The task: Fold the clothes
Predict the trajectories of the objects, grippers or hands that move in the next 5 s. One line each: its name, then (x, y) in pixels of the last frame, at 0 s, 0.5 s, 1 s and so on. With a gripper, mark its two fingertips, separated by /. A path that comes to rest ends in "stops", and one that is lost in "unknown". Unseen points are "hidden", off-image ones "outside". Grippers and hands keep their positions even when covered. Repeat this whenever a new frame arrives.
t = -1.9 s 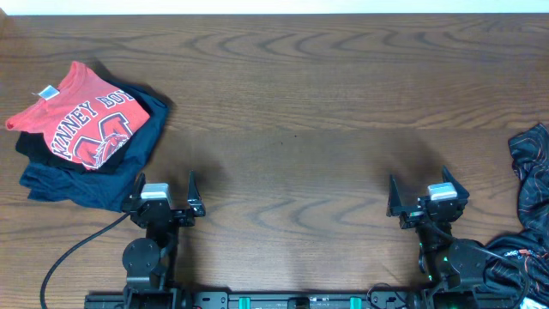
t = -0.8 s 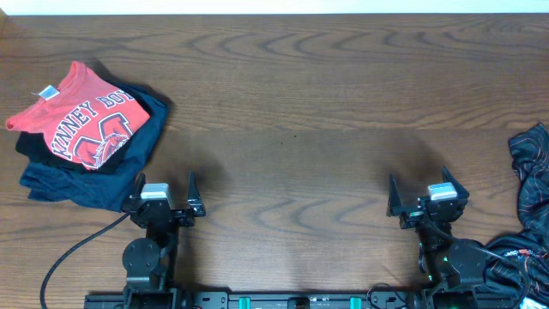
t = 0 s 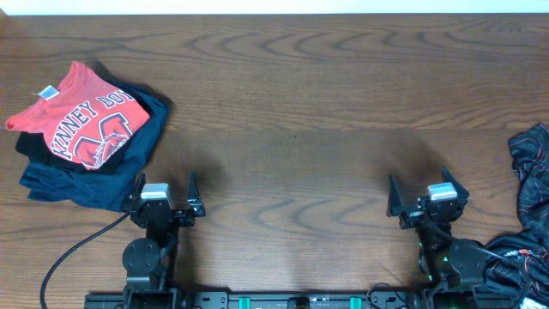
black patterned jersey: (530, 219) (530, 219) (530, 219) (528, 219) (528, 219) (528, 219) (521, 188) (514, 157) (511, 144) stops
robot's left gripper: (146, 173)/(193, 172) (153, 181)/(197, 180) (148, 162)/(195, 161) (152, 156)/(198, 157) (153, 156)/(199, 156) (152, 155)/(199, 155) (151, 146)/(197, 146) (151, 147)/(197, 146) (151, 147)/(198, 147) (152, 151)/(198, 150) (152, 153)/(198, 152)
robot's right gripper: (392, 176)/(440, 168) (407, 176)/(457, 176) (411, 159)/(461, 159) (471, 144)/(516, 160) (513, 170)/outside (528, 177)/(546, 187) outside (541, 58)/outside (490, 144)/(536, 164) (447, 184)/(485, 201) (439, 201)/(471, 221)

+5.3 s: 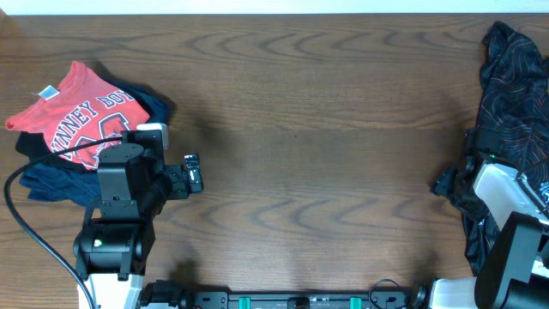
black patterned jersey: (511, 146) (511, 146) (511, 146) (511, 147) (510, 149) (488, 152) (437, 140) (419, 139) (417, 140) (416, 140) (400, 135)
robot's left gripper: (152, 153)/(198, 152) (152, 153)/(198, 152) (152, 153)/(198, 152) (152, 153)/(198, 152) (152, 154)/(198, 153) (152, 154)/(198, 153) (151, 144)/(197, 143) (158, 135)/(203, 136) (226, 123)/(261, 123) (290, 146)/(323, 148) (311, 126)/(336, 128)
robot's right gripper: (447, 193)/(475, 212) (476, 220)/(476, 220) (470, 218)/(470, 218) (457, 208)/(466, 213) (456, 212)/(456, 212) (401, 161)/(401, 161) (352, 70)/(354, 71) (361, 89)/(404, 93) (448, 133)/(495, 150) (457, 149)/(504, 168) (456, 152)/(504, 171)

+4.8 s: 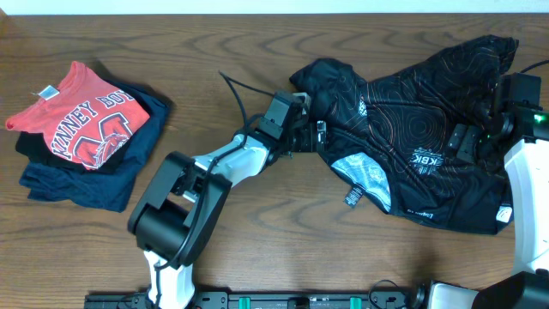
black patterned jersey: (416, 140) (376, 128) (335, 117) (319, 112) (319, 112) (319, 112) (316, 113) (300, 118) (298, 118) (286, 123) (279, 125)
robot's left gripper: (303, 131)/(335, 132) (322, 135)/(323, 135) (203, 54)/(219, 47) (219, 142)/(254, 127) (263, 182)/(299, 174) (289, 182)/(317, 178) (283, 186)/(284, 185) (227, 174)/(228, 174) (225, 181)/(226, 180) (206, 179)/(207, 179) (194, 173)/(195, 172)
robot's right gripper: (456, 152)/(504, 171) (456, 152)/(504, 171) (456, 152)/(504, 171) (456, 151)/(504, 171) (456, 152)/(504, 171) (456, 151)/(504, 170) (456, 151)/(504, 170) (455, 149)/(502, 168) (445, 134)/(475, 148) (431, 125)/(460, 137) (417, 125)/(438, 131)

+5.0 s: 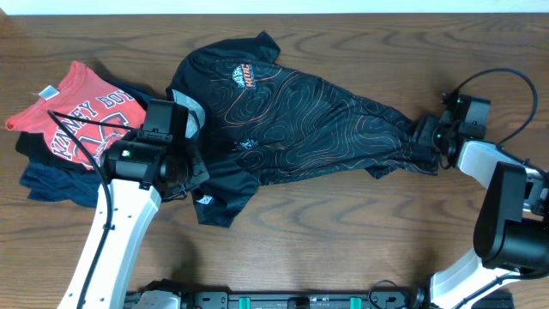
black patterned jersey: (279, 125) (281, 122) (290, 117) (324, 108) (344, 103) (342, 104) (340, 105) (324, 114) (315, 120) (313, 117) (307, 108)
robot's left gripper: (194, 173)/(195, 172) (194, 173)/(195, 172) (194, 173)/(195, 173) (193, 174)/(194, 173) (183, 176)/(210, 166) (229, 172)/(256, 165) (271, 177)/(272, 177) (218, 166)/(219, 166) stops
robot's right gripper: (417, 125)/(438, 131) (403, 136)/(403, 136) (447, 52)/(447, 52) (469, 89)/(470, 89) (469, 106)/(492, 114) (450, 134)/(481, 144) (450, 135)/(481, 146) (446, 145)/(480, 156) (419, 126)/(446, 134) (409, 125)/(412, 126) (438, 44)/(438, 44)

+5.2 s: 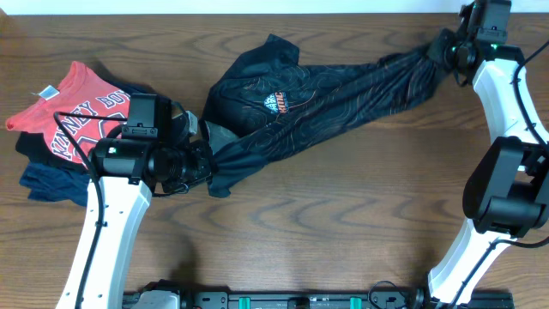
black patterned jersey: (305, 105) (322, 111) (347, 118) (336, 124) (336, 124) (336, 124) (336, 124) (341, 120) (349, 119) (359, 123) (344, 63)
robot's left gripper: (217, 165)/(218, 165) (214, 165)/(215, 165) (214, 166)/(215, 166) (213, 166)/(214, 166) (213, 166)/(214, 166) (213, 166)/(214, 166) (213, 166)/(214, 166) (204, 127)/(205, 127) (174, 97)/(175, 97) (184, 60)/(185, 60) outside
robot's right gripper: (437, 53)/(437, 53) (491, 27)/(491, 27) (477, 39)/(479, 40) (448, 74)/(470, 85) (425, 140)/(449, 148) (410, 146)/(429, 151) (416, 150)/(416, 150) (502, 105)/(502, 105) outside outside outside

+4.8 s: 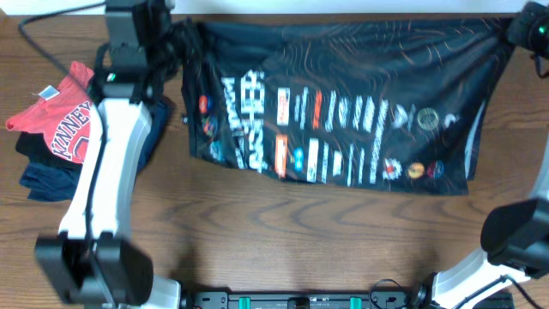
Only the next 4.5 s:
black patterned jersey: (341, 100) (347, 7) (343, 84) (345, 140) (345, 137) (343, 133) stops
robot's left gripper: (198, 16)/(199, 16) outside (214, 123)/(215, 122) (226, 219)/(227, 218) (231, 187)/(232, 187) (238, 155)/(239, 154) (232, 154)/(247, 149) (225, 166)/(247, 159) (213, 174)/(236, 167) (207, 186)/(231, 179)
robot's right gripper: (525, 17)/(525, 17) outside (546, 122)/(546, 122) (519, 182)/(519, 182) (509, 177)/(509, 177) (492, 167)/(492, 167) (486, 150)/(495, 156) (481, 163)/(497, 172) (468, 187)/(487, 199) (478, 195)/(487, 201)

